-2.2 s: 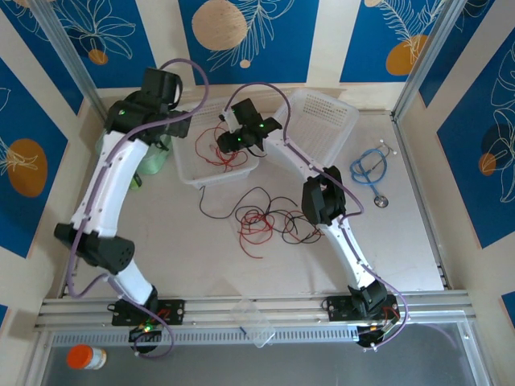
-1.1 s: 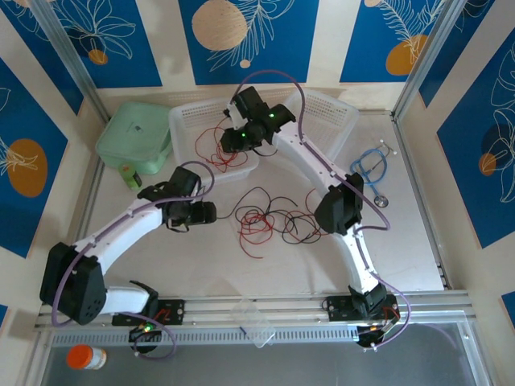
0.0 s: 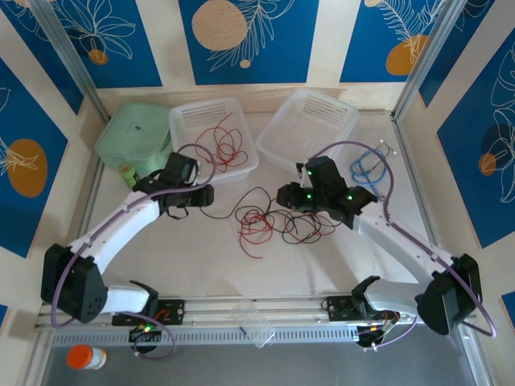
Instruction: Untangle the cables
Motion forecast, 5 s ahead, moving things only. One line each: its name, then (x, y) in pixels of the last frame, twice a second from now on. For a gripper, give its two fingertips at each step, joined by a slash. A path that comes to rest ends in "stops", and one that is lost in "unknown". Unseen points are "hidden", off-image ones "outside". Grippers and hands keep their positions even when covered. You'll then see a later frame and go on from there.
black cable: (236, 203) (236, 203) (236, 203) (236, 203) (236, 203) (238, 205) (244, 209) (247, 192) (265, 168) (287, 138) (304, 117)
robot's left gripper: (193, 195)/(209, 196) (242, 185)/(252, 192) (265, 183)/(271, 194) (266, 181)/(269, 196) (262, 184)/(265, 199) (264, 191)/(265, 197) (264, 193)/(264, 193) (259, 149)/(259, 150) (268, 121)/(268, 121) (271, 56)/(272, 56) (295, 56)/(295, 56)
robot's right gripper: (279, 197)/(284, 199) (305, 198)/(310, 201) (315, 203)/(319, 206) (317, 204)/(322, 207) (318, 204)/(323, 207) (319, 203)/(324, 207) (320, 203)/(324, 206) (324, 207)/(328, 210) (329, 213)/(333, 216) (327, 219)/(331, 222) (327, 221)/(331, 224)

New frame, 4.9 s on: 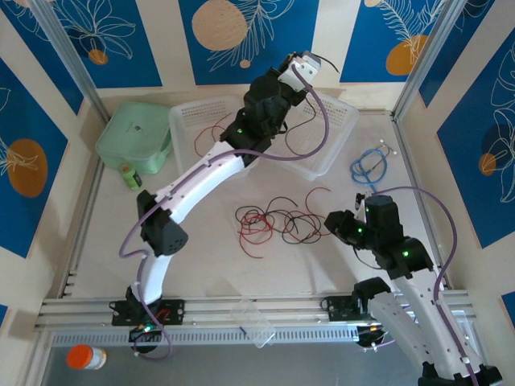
black cable: (304, 114) (302, 126) (300, 138) (299, 144) (299, 150) (299, 155) (300, 157) stops
black cable: (299, 228) (299, 228) (299, 228) (299, 228) (299, 228) (299, 228) (302, 215) (305, 199) (308, 183) (306, 179) (308, 176)
black cable: (288, 219) (288, 219) (288, 219) (288, 219) (288, 219) (288, 219) (295, 215) (303, 209) (311, 204) (307, 205) (307, 203)
red cable: (311, 218) (311, 218) (311, 218) (311, 218) (311, 218) (311, 218) (308, 214) (304, 209) (299, 203) stops
robot's left gripper: (295, 56)/(296, 57) (285, 58)/(285, 58) (291, 107)/(291, 107) (290, 147)/(290, 147) (289, 146)/(302, 156) (288, 109)/(308, 125) (268, 138)/(288, 155) (239, 173)/(258, 187) (256, 191)/(272, 207) (283, 204)/(296, 226) (292, 193)/(303, 208)
robot's right gripper: (327, 219)/(331, 222) (328, 226)/(331, 228) (325, 227)/(328, 230) (319, 231)/(324, 235) (315, 239)/(323, 248) (316, 238)/(322, 246) (315, 236)/(316, 237) (322, 189)/(322, 189) (321, 171)/(321, 171) (320, 170)/(320, 170) (323, 165)/(324, 165)

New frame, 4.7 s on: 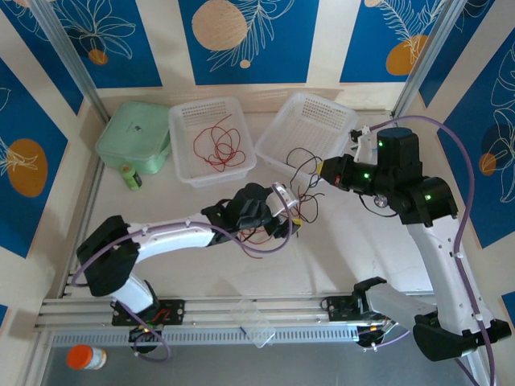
black cable: (306, 179) (309, 174) (313, 170) (319, 159) (326, 145) (313, 142) (306, 140) stops
black cable: (306, 205) (307, 202) (288, 208) (276, 217) (266, 227) stops
red cable: (295, 204) (299, 205) (285, 209) (274, 214) (263, 219) (259, 218) stops
robot's left gripper: (285, 199)/(299, 221) (295, 192)/(300, 198) (277, 198)/(277, 198) (250, 218)/(251, 218) (245, 219)/(249, 222) (233, 215)/(241, 220) (226, 217)/(238, 225) (232, 225)/(245, 234) (238, 234)/(248, 242) (238, 232)/(244, 237) (242, 225)/(242, 225)
robot's right gripper: (320, 168)/(320, 169) (328, 165)/(328, 165) (346, 164)/(346, 164) (360, 159)/(360, 159) (344, 133)/(344, 133) (319, 124)/(319, 124) (302, 132)/(314, 138) (298, 126)/(325, 133) (304, 135)/(325, 139) (307, 166)/(323, 171) (283, 205)/(298, 211)

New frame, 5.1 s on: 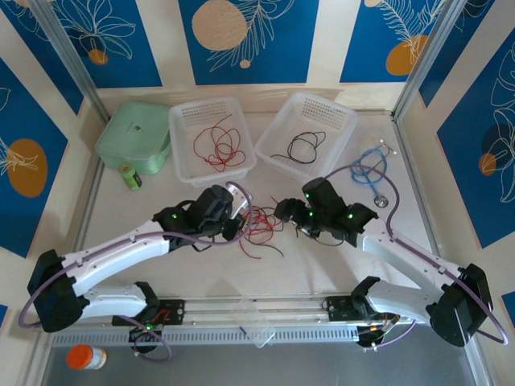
black cable: (265, 230) (264, 232) (266, 232) (266, 232) (266, 232) (266, 232) (266, 232) (265, 232) (266, 226) (286, 194) (310, 133)
red cable: (256, 217) (245, 209) (231, 170) (220, 134) (216, 139) (212, 144) (211, 151) stops
robot's left gripper: (243, 218)/(243, 219) (234, 206)/(235, 207) (221, 167)/(221, 168) (206, 124)/(206, 124) (195, 99)/(195, 100) (197, 117)/(198, 117) (209, 141)/(210, 141) (203, 145)/(218, 146) (201, 140)/(219, 144) (204, 182)/(220, 186) (205, 183)/(221, 187)
robot's right gripper: (279, 212)/(297, 223) (271, 214)/(285, 231) (266, 212)/(280, 223) (269, 220)/(284, 232) (264, 228)/(280, 240) (256, 233)/(272, 245) (254, 229)/(264, 238) (253, 229)/(256, 232) (251, 221)/(251, 221) (262, 184)/(263, 184) (300, 127)/(300, 127)

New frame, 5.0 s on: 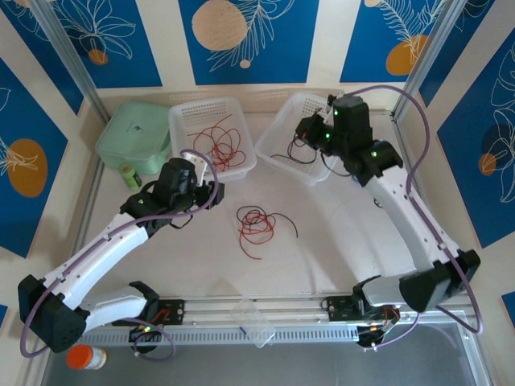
black cable: (310, 133) (306, 140) (303, 147) stops
red cable: (257, 224) (257, 224) (257, 224) (257, 224) (257, 224) (257, 224) (257, 224) (260, 217) (258, 201) (248, 191) (245, 187)
red cable: (254, 235) (254, 235) (254, 235) (254, 235) (254, 235) (254, 235) (256, 235) (264, 230) (269, 224) (255, 218) (254, 222)
robot's left gripper: (205, 183)/(221, 187) (212, 187)/(227, 191) (217, 195)/(231, 200) (224, 209)/(240, 215) (234, 217)/(246, 221) (242, 223)/(250, 226) (247, 221)/(250, 222) (254, 214)/(254, 214) (245, 185)/(245, 185) (236, 173)/(236, 173) (235, 172)/(235, 172)
robot's right gripper: (300, 128)/(300, 128) (298, 122)/(298, 122) (290, 141)/(290, 141) (286, 141)/(298, 150) (293, 134)/(311, 143) (301, 168)/(319, 176) (307, 179)/(323, 188) (293, 201)/(308, 209) (284, 207)/(294, 214) (272, 211)/(282, 219) (258, 215)/(265, 228)

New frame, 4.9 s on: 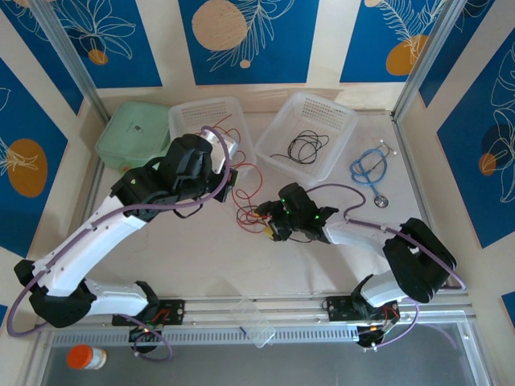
red cable: (245, 189) (245, 179) (226, 154) (213, 136) (211, 137) (213, 146) stops
red cable: (253, 220) (256, 230) (265, 239) (273, 241) (278, 230) (281, 222) (285, 218) (276, 197) (266, 178) (243, 154) (225, 137)
robot's left gripper: (235, 173)/(235, 173) (229, 163)/(229, 163) (202, 120)/(202, 120) (191, 111)/(192, 111) (196, 125)/(196, 125) (200, 146)/(207, 146) (186, 124)/(210, 125) (183, 159)/(211, 161) (189, 185)/(214, 186) (189, 182)/(211, 183) (184, 184)/(208, 187)
robot's right gripper: (258, 214)/(266, 228) (263, 230)/(263, 230) (275, 239)/(275, 240) (283, 237)/(283, 237) (287, 220)/(287, 221) (287, 216)/(288, 216) (291, 210)/(291, 210) (284, 191)/(285, 191) (274, 174)/(274, 174) (247, 141)/(247, 140) (222, 135)/(222, 135)

